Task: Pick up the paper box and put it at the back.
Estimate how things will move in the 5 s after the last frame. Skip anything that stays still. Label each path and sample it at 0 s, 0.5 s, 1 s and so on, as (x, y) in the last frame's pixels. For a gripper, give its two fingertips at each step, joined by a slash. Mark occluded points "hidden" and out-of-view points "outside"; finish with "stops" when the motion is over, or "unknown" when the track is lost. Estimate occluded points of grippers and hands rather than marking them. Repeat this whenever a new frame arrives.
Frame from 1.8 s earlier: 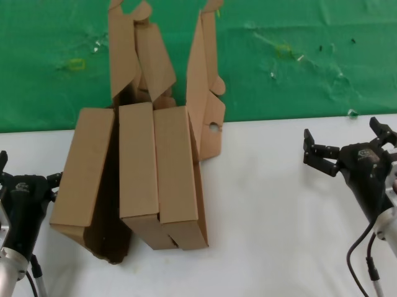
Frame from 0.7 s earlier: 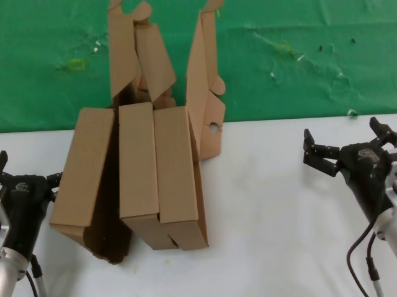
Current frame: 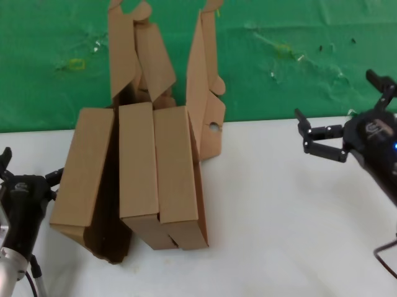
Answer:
robot's left gripper: (11, 154)/(77, 153) (23, 150)/(68, 149) (35, 147)/(58, 146) (44, 145)/(50, 145) stops
robot's right gripper: (305, 110)/(376, 74) (301, 124)/(366, 71) (290, 138)/(349, 80) (284, 150)/(341, 85) (287, 153)/(341, 90) (265, 194)/(311, 121) (264, 198)/(306, 124) (254, 200)/(292, 125) (258, 210)/(295, 135) (263, 212)/(298, 135) (252, 220)/(287, 141)

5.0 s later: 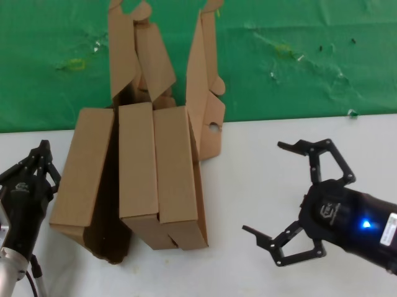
brown cardboard box with open lid: (189, 142) (189, 142) (189, 142) (189, 142) (191, 142) (200, 138) (239, 114) (300, 58) (300, 43) (285, 39) (265, 45)
robot's right gripper: (252, 220)/(287, 141) (225, 252)/(250, 171) (206, 271)/(222, 197) (199, 264)/(211, 207) (193, 252)/(199, 220) (197, 237)/(199, 227) (227, 219)/(228, 214) (296, 155)/(298, 150) (312, 110)/(313, 105) (291, 95)/(291, 91) (266, 99)/(266, 95)

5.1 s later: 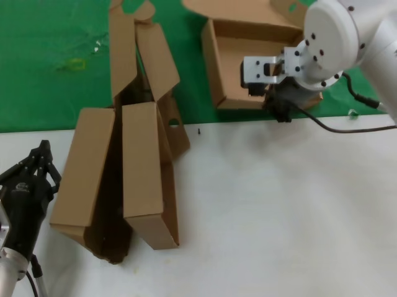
brown cardboard box with open lid: (261, 47) (255, 47) (243, 48) (238, 56) stops
robot's left gripper: (45, 145)/(49, 145) (45, 145)/(49, 145) (45, 145)/(49, 145) (45, 145)/(49, 145) (45, 145)/(49, 145) (45, 145)/(49, 145) (44, 145)/(50, 145) (37, 146)/(57, 146) (22, 150)/(69, 149) (12, 154)/(76, 152) (8, 156)/(79, 154)
robot's right gripper: (265, 101)/(265, 97) (254, 102)/(254, 98) (240, 102)/(240, 98) (236, 109)/(236, 101) (235, 82)/(233, 57) (257, 33)/outside (286, 43)/outside (287, 46)/outside stops

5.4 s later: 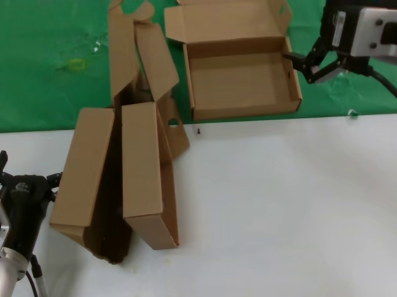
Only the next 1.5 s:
robot's right gripper: (287, 46)/outside (268, 54)/outside (236, 65)/outside (232, 67)/outside

